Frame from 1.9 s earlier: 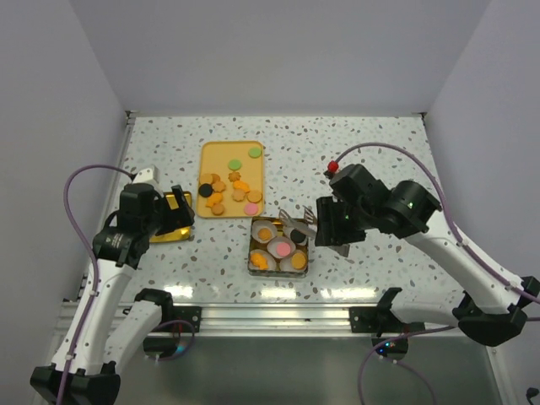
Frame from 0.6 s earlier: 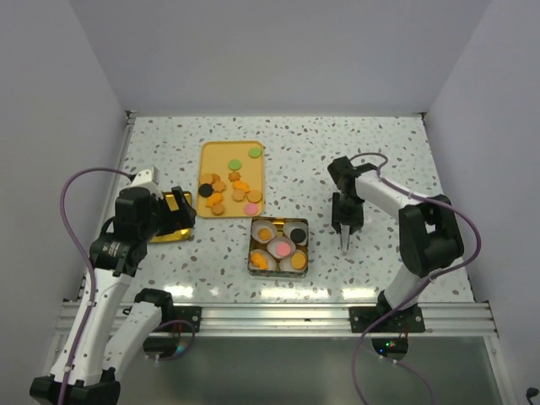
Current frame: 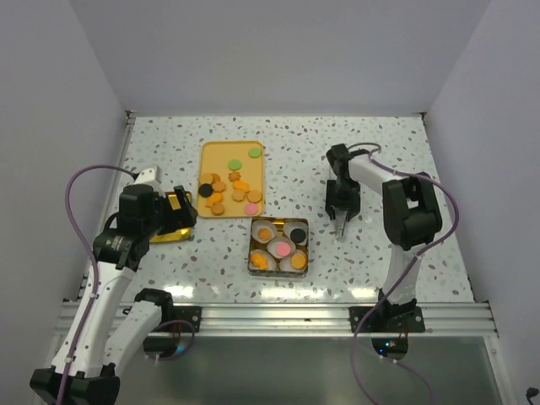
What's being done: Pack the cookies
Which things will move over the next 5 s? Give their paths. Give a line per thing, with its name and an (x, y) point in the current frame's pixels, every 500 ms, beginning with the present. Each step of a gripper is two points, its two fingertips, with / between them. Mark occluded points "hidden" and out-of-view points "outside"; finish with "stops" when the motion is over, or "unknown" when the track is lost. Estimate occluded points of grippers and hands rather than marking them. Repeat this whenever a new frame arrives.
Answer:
green Christmas tin lid with gold inside: (165, 218) (165, 218) (165, 218) (165, 218) (163, 218) (161, 219) (159, 180) (186, 125) (217, 101) (230, 101) (231, 105)
robot's left gripper: (166, 218)/(196, 212) (169, 221)/(198, 214) (166, 217)/(194, 211) (172, 220)/(196, 219) (179, 224)/(193, 223) (188, 222)/(188, 222) (185, 184)/(185, 184) (201, 123)/(201, 123) (222, 107)/(223, 107) (217, 114)/(217, 114) (213, 119)/(213, 119)
robot's right gripper: (333, 218)/(349, 220) (332, 191)/(361, 193) (328, 195)/(360, 199) (337, 207)/(370, 212) (340, 214)/(373, 218) (342, 218)/(375, 222) (338, 192)/(372, 195) (289, 134)/(308, 146) (279, 109)/(281, 128) (275, 102)/(271, 122) (263, 102)/(253, 123)

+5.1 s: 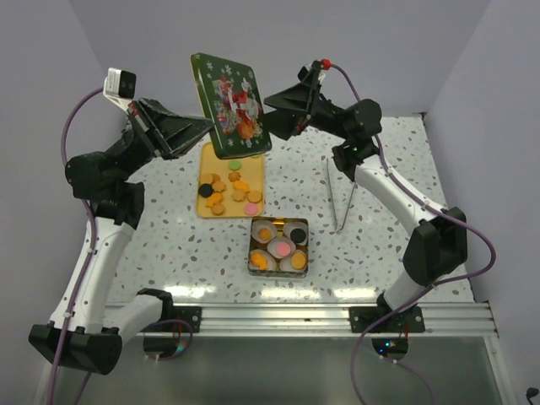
green Christmas tin lid with gold inside: (231, 106) (236, 118) (264, 132) (280, 167) (298, 204) (303, 238) (298, 233) (295, 232) (290, 237) stops
robot's left gripper: (213, 120)/(213, 120) (212, 138)/(212, 138) (223, 149)/(222, 148) (234, 164)/(233, 156) (235, 192)/(239, 180) (229, 220)/(241, 209) (234, 242)/(248, 233) (240, 242)/(253, 235) stops
robot's right gripper: (264, 102)/(254, 120) (268, 106)/(263, 113) (282, 130)/(280, 134) (288, 168)/(288, 169) (299, 205)/(301, 206) (304, 237)/(306, 239) (300, 234)/(301, 236) (298, 234)/(299, 235) (294, 237)/(296, 241) (293, 241)/(303, 252) (301, 245)/(319, 255)

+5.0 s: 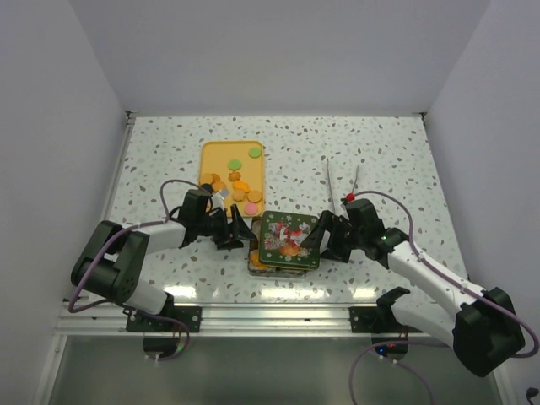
green Christmas tin lid with gold inside: (289, 240) (291, 232) (286, 230) (282, 230) (280, 230) (279, 230) (278, 232) (276, 235) (276, 236) (275, 236) (271, 241)
robot's left gripper: (243, 244)/(256, 238) (244, 244)/(257, 237) (241, 239)/(254, 232) (244, 236)/(257, 230) (244, 217)/(258, 211) (273, 180)/(287, 175) (281, 193)/(298, 189) (273, 203)/(290, 201) (270, 204)/(288, 202) (268, 206)/(286, 205) (258, 211)/(277, 210)
robot's right gripper: (301, 245)/(320, 255) (307, 249)/(315, 253) (301, 253)/(308, 256) (293, 260)/(298, 261) (292, 261)/(297, 262) (292, 261)/(297, 262) (290, 261)/(301, 263) (288, 245)/(306, 247) (292, 236)/(310, 239) (292, 229)/(307, 233) (287, 234)/(303, 237)

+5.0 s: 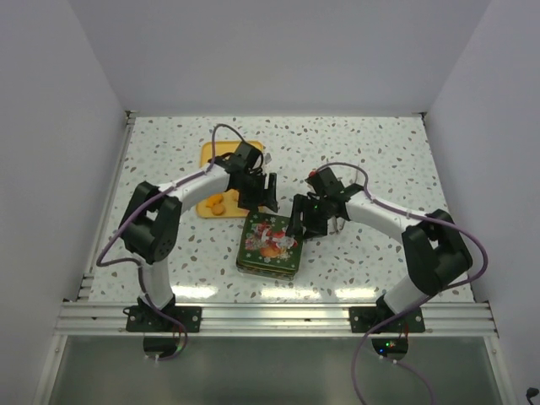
green Christmas tin lid with gold inside: (271, 241) (267, 244) (264, 247) (265, 247) (264, 247) (261, 247) (259, 248) (258, 248) (258, 249) (258, 253) (257, 255)
square cookie tin: (270, 247) (266, 249) (264, 250) (264, 251) (264, 251) (261, 251) stops
robot's left gripper: (258, 211)/(277, 210) (249, 214)/(269, 213) (231, 213)/(253, 211) (221, 198)/(232, 197) (230, 216)/(230, 216) (239, 229)/(239, 229) (236, 250)/(236, 250) (240, 253)/(240, 253) (232, 247)/(232, 247) (226, 238)/(235, 237) (225, 234)/(235, 233)
robot's right gripper: (287, 233)/(303, 237) (281, 235)/(297, 239) (279, 238)/(296, 241) (280, 242)/(297, 245) (280, 244)/(297, 246) (274, 244)/(291, 246) (272, 245)/(289, 247) (271, 246)/(288, 247) (268, 243)/(293, 245) (270, 241)/(297, 242) (272, 232)/(300, 233)

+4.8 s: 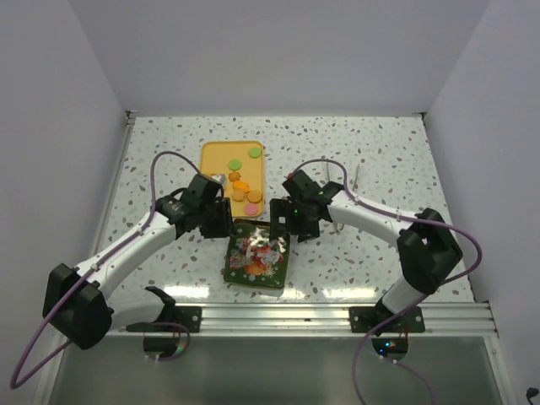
green Christmas tin lid with gold inside: (257, 255) (257, 255) (257, 255) (257, 254) (257, 251) (257, 247) (258, 245) (259, 241) (262, 237) (267, 233) (270, 228)
square cookie tin: (257, 251) (257, 251) (257, 251) (257, 251) (257, 251) (257, 250) (258, 248) (259, 244) (262, 240) (267, 236) (270, 231)
robot's left gripper: (226, 235)/(236, 234) (227, 231)/(236, 230) (230, 227)/(237, 226) (227, 227)/(234, 226) (226, 229)/(233, 228) (224, 227)/(232, 226) (217, 227)/(224, 226) (221, 227)/(226, 227) (227, 212)/(233, 212) (224, 205)/(242, 205) (227, 195)/(239, 195)
robot's right gripper: (271, 239)/(298, 240) (270, 243)/(279, 242) (261, 311)/(261, 311) (260, 301)/(261, 301) (262, 286)/(262, 286) (257, 283)/(257, 283) (258, 281)/(258, 281) (258, 280)/(258, 280) (256, 278)/(256, 278) (243, 266)/(243, 266) (247, 254)/(247, 254)

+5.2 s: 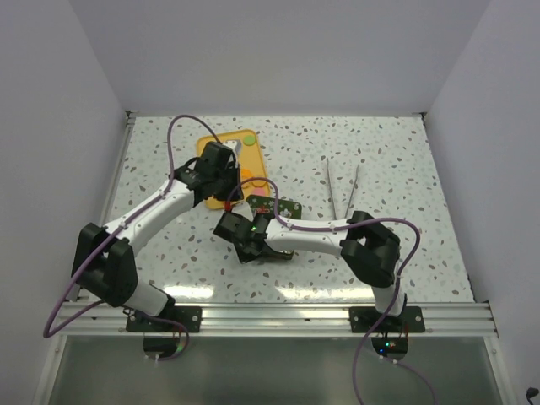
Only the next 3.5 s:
robot's left gripper: (241, 197)/(243, 197) (255, 202)/(256, 202) (254, 199)/(260, 199) (251, 187)/(269, 186) (240, 177)/(259, 175) (219, 174)/(240, 170) (164, 181)/(197, 174) (154, 223)/(183, 213)
robot's right gripper: (249, 255)/(249, 254) (256, 258)/(257, 258) (256, 255)/(256, 255) (256, 251)/(256, 251) (251, 248)/(256, 247) (245, 256)/(258, 250) (301, 240)/(332, 230) (336, 244)/(369, 235)

